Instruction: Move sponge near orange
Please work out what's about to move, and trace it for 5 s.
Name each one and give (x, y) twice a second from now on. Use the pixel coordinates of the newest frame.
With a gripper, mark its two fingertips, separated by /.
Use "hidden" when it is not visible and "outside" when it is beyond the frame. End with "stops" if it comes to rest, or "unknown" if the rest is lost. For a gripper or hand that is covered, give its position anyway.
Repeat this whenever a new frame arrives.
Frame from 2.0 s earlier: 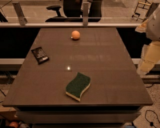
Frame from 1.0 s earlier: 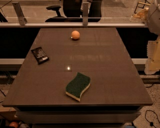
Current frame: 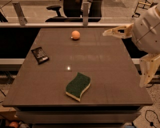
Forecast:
robot gripper: (103, 34)/(141, 87) (94, 45)/(138, 94) (93, 45)/(138, 93) (83, 51)/(128, 96) (73, 59)/(118, 101) (66, 64)/(109, 102) (60, 68)/(102, 101) (57, 71)/(100, 96) (56, 75)/(99, 96) (60, 77)/(100, 101) (65, 81)/(97, 102)

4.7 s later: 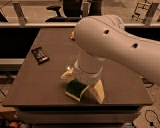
green and yellow sponge: (78, 87) (80, 88) (82, 90) (80, 88) (78, 87) (82, 80) (86, 74) (89, 65) (92, 56) (92, 56) (93, 52)
robot gripper: (61, 78)/(101, 104) (66, 82)/(95, 101) (72, 86)/(89, 98) (70, 85)/(87, 96) (68, 83)/(84, 95) (71, 76)/(88, 89) (75, 70)/(91, 82) (79, 61)/(93, 74) (83, 52)/(95, 64) (83, 52)/(95, 64) (84, 48)/(96, 60)

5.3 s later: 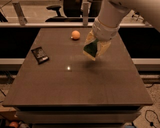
green and yellow sponge: (94, 48) (94, 42) (94, 37) (92, 34) (88, 32) (83, 34) (79, 36) (82, 37) (84, 39) stops
robot gripper: (85, 44)/(97, 56) (85, 39)/(97, 50) (86, 33)/(97, 44) (84, 31)/(95, 41) (81, 29)/(91, 39) (76, 31)/(86, 40) (72, 34)/(82, 41) (75, 34)/(84, 42) (78, 34)/(87, 43) (78, 34)/(86, 43) (78, 35)/(86, 43)

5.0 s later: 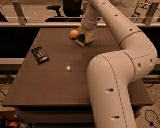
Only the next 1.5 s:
robot gripper: (78, 35)/(86, 43) (75, 30)/(91, 46) (76, 26)/(94, 46) (77, 24)/(96, 45)

